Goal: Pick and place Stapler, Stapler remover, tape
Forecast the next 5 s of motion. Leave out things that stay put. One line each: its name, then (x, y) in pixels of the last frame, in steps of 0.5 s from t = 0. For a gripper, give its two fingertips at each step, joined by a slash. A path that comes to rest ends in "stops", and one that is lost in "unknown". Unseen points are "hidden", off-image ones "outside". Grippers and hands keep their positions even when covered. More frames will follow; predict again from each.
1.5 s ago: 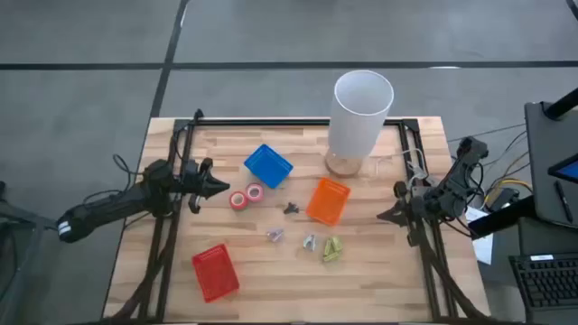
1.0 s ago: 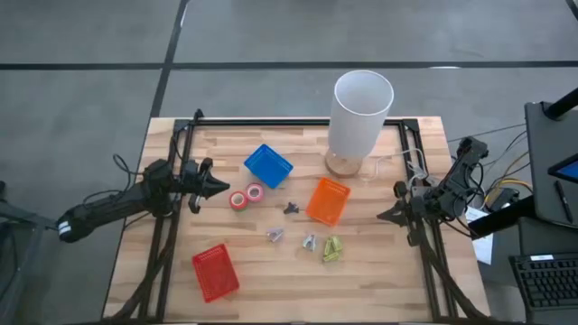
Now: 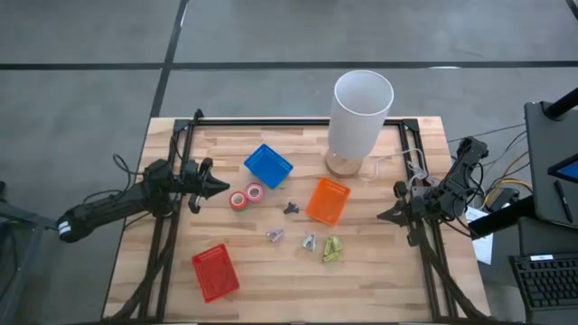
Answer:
robot's right gripper: (377, 217)/(377, 217) (377, 217)/(377, 217) (380, 215)/(380, 215) (382, 212)/(382, 212) (366, 214)/(366, 214) (314, 213)/(315, 212) (292, 219)/(292, 202) (284, 219)/(280, 205) (288, 216)/(285, 205) (289, 216)/(287, 207) (294, 209)/(293, 205)

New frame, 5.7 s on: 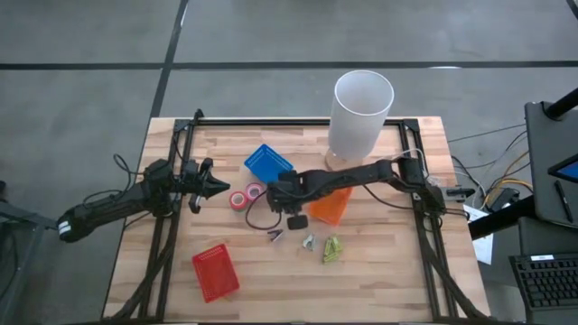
robot's right gripper: (286, 205)/(285, 202) (302, 197)/(302, 194) (319, 192)/(319, 189) (325, 188)/(326, 185) (325, 188)/(325, 185) (323, 190)/(324, 182) (309, 213)/(308, 205) (316, 245)/(313, 239) (315, 247)/(313, 243) (317, 249)/(313, 243) (314, 252)/(309, 246)

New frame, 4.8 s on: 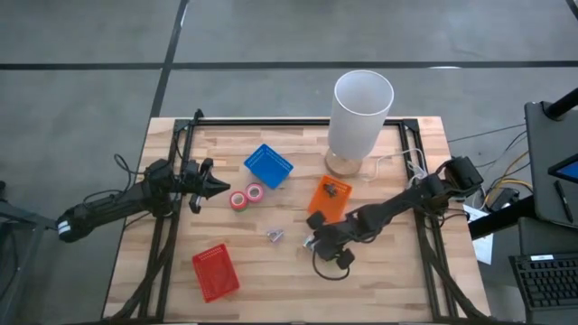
robot's right gripper: (316, 251)/(311, 244) (314, 249)/(311, 244) (314, 248)/(312, 245) (312, 247)/(311, 246) (310, 245)/(309, 243) (299, 244)/(300, 240) (298, 247)/(301, 240) (303, 245)/(304, 241) (307, 248)/(307, 246) (308, 246)/(308, 246) (304, 243)/(304, 243)

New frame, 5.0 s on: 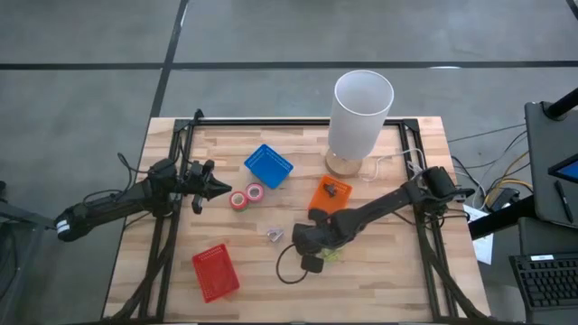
robot's right gripper: (304, 243)/(304, 243) (311, 225)/(311, 225) (323, 202)/(323, 202) (330, 193)/(330, 193) (327, 194)/(327, 193) (321, 196)/(324, 190) (287, 226)/(287, 217) (280, 242)/(277, 234) (277, 243)/(275, 237) (277, 240)/(277, 238) (277, 235)/(277, 235)

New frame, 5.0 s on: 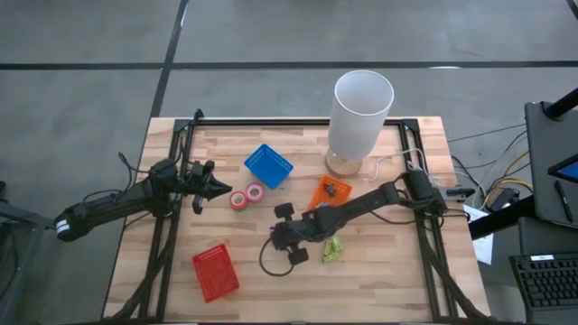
purple mini stapler: (277, 232) hidden hidden hidden hidden hidden hidden (331, 204) stops
robot's right gripper: (277, 235)/(277, 235) (290, 215)/(290, 215) (311, 202)/(311, 202) (324, 198)/(324, 198) (328, 195)/(328, 195) (322, 196)/(324, 191) (322, 236)/(320, 228) (327, 245)/(326, 241) (324, 245)/(324, 245) (332, 243)/(332, 243) (350, 226)/(350, 226)

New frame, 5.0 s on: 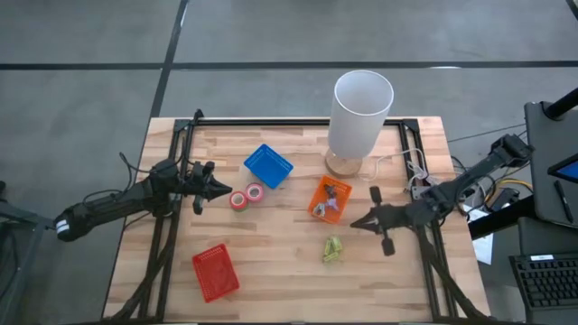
pink tape roll: (255, 191) (255, 191) (255, 191) (255, 191) (255, 191) (255, 191) (255, 192) (256, 194) (256, 192) (259, 181) (266, 159)
robot's left gripper: (232, 191)/(232, 192) (232, 186)/(232, 187) (231, 169)/(231, 170) (236, 173)/(236, 173) (253, 178)/(254, 179) (260, 191)/(264, 198) (259, 195)/(262, 204) (258, 196)/(261, 204) (258, 198)/(259, 199) (262, 183)/(263, 185) (268, 158)/(270, 160)
robot's right gripper: (350, 226)/(350, 226) (358, 216)/(358, 216) (361, 218)/(361, 218) (360, 212)/(360, 212) stops

